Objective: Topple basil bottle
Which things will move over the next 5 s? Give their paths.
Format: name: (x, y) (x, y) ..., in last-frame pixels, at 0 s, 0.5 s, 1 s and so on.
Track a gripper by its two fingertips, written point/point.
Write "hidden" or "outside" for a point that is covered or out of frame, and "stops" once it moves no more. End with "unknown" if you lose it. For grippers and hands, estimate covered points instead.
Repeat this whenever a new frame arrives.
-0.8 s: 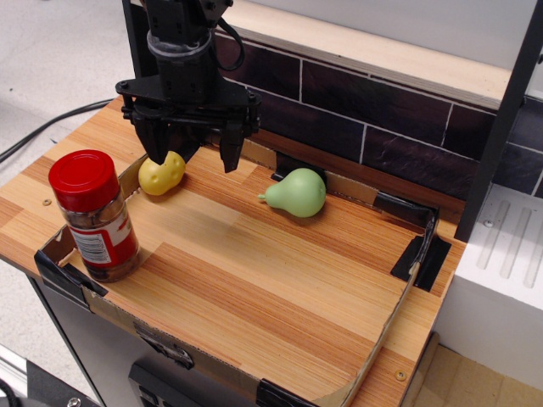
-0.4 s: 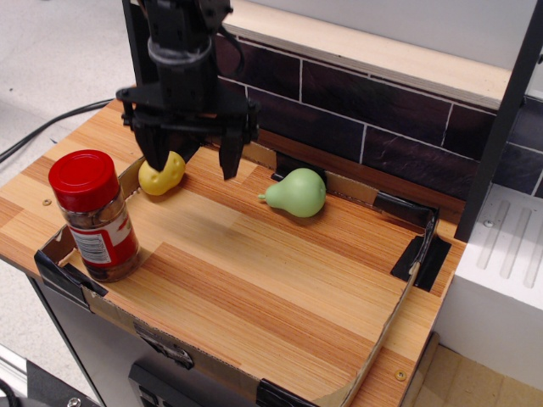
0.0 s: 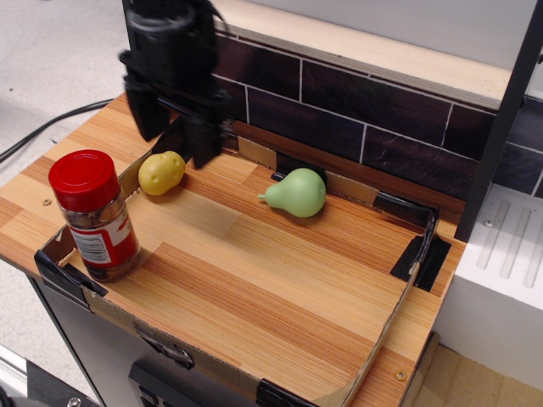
red-capped basil bottle: (96, 217) (96, 217) (94, 217) (92, 218) (91, 218) (91, 214) (100, 212) (110, 214) (124, 234) (139, 249) (150, 260)
black robot gripper: (148, 140)/(201, 167) (124, 145)/(166, 181) (103, 156)/(140, 195) (87, 169)/(120, 210) (82, 168)/(90, 212) (82, 175)/(76, 208) (93, 178)/(94, 211) (115, 183)/(121, 221) (165, 215)/(166, 255) (185, 224)/(188, 267) (190, 215)/(195, 261)

